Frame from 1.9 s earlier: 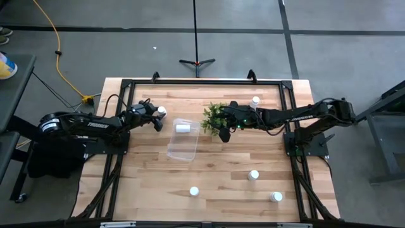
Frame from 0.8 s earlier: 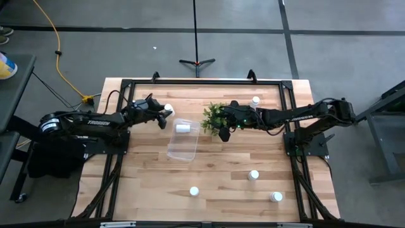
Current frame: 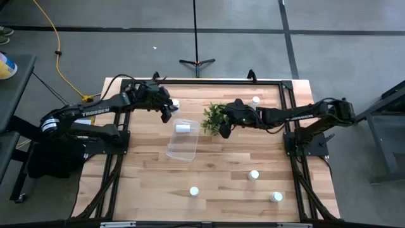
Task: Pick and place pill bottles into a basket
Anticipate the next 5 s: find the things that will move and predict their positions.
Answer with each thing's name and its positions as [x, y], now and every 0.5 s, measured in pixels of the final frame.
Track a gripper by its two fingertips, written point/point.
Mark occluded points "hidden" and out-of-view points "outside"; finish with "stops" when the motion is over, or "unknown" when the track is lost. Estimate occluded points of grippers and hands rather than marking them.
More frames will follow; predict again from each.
white pill bottle: [174, 107] [179, 111] [184, 120] [187, 125] hidden hidden hidden hidden hidden hidden hidden
robot's left gripper: [175, 102]/[178, 108] [179, 102]/[182, 109] [186, 117]/[189, 125] [186, 124]/[189, 132] [185, 129]/[186, 137] [183, 130]/[183, 138] [181, 130]/[182, 139] [181, 131]/[181, 140] [181, 129]/[181, 142] [178, 125]/[180, 139] [188, 138]/[192, 150]
robot's right gripper: [214, 119]/[218, 112] [216, 111]/[220, 103] [229, 101]/[233, 93] [231, 102]/[235, 93] stops

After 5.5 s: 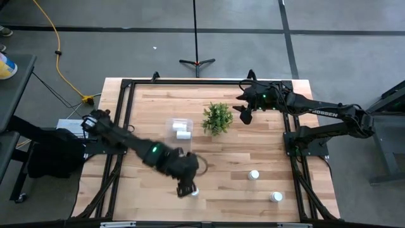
robot's left gripper: [190, 170]/[193, 182] [194, 190]/[195, 204] [197, 192]/[198, 210] [192, 188]/[195, 205] [190, 185]/[192, 201] [193, 185]/[196, 199] [195, 187]/[197, 200] [195, 188]/[197, 198] [194, 185]/[195, 195] [192, 176]/[192, 185] [181, 155]/[180, 165]

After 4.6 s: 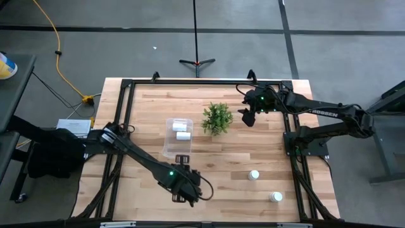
robot's left gripper: [188, 171]/[187, 181] [180, 151]/[179, 161] [181, 138]/[180, 147] [178, 131]/[177, 139] [174, 132]/[173, 141] [174, 136]/[172, 144] [175, 137]/[173, 145] [174, 135]/[172, 145] [187, 126]/[189, 131] [179, 123]/[179, 124] [165, 121]/[166, 122]
robot's right gripper: [237, 111]/[241, 103] [238, 111]/[241, 103] [239, 108]/[243, 100] [238, 106]/[242, 99] [239, 106]/[243, 98] [239, 106]/[243, 98] [239, 106]/[243, 98] [239, 106]/[243, 98] [239, 106]/[243, 98] [235, 107]/[238, 99] [254, 91]/[259, 84]

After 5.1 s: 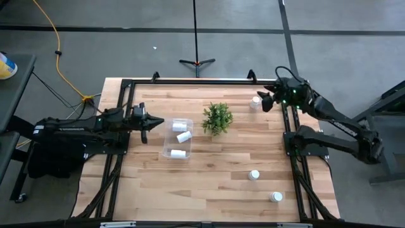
robot's right gripper: [257, 92]/[263, 87] [255, 101]/[261, 97] [254, 106]/[263, 98] [251, 107]/[261, 100] [249, 106]/[259, 99] [248, 104]/[259, 99] [248, 102]/[259, 98] [250, 101]/[257, 99] [250, 102]/[255, 100] [246, 99]/[250, 96] [247, 95]/[250, 93]

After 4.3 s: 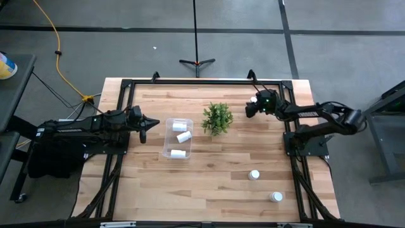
white pill bottle: [253, 102] [252, 102] [250, 102] [245, 107] [230, 111] [209, 119] [194, 126] [186, 133] [182, 138] [185, 140] [186, 141]
robot's right gripper: [246, 103]/[251, 100] [248, 94]/[252, 92] [245, 97]/[248, 95] [240, 105]/[243, 102] [222, 112]/[225, 107] [202, 123]/[203, 116] [184, 132]/[185, 126] [179, 140]/[179, 133] [177, 143]/[178, 137] [181, 145]/[181, 139] [181, 145]/[181, 139]

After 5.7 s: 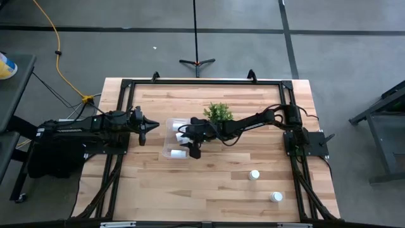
robot's right gripper: [180, 145]/[181, 137] [176, 139]/[176, 128] [210, 144]/[211, 131] [236, 158]/[236, 145] [246, 173]/[247, 159] [253, 181]/[255, 167] [253, 181]/[255, 167] [252, 181]/[254, 168] [252, 178]/[253, 170] [252, 177]/[253, 170] [245, 172]/[246, 166]

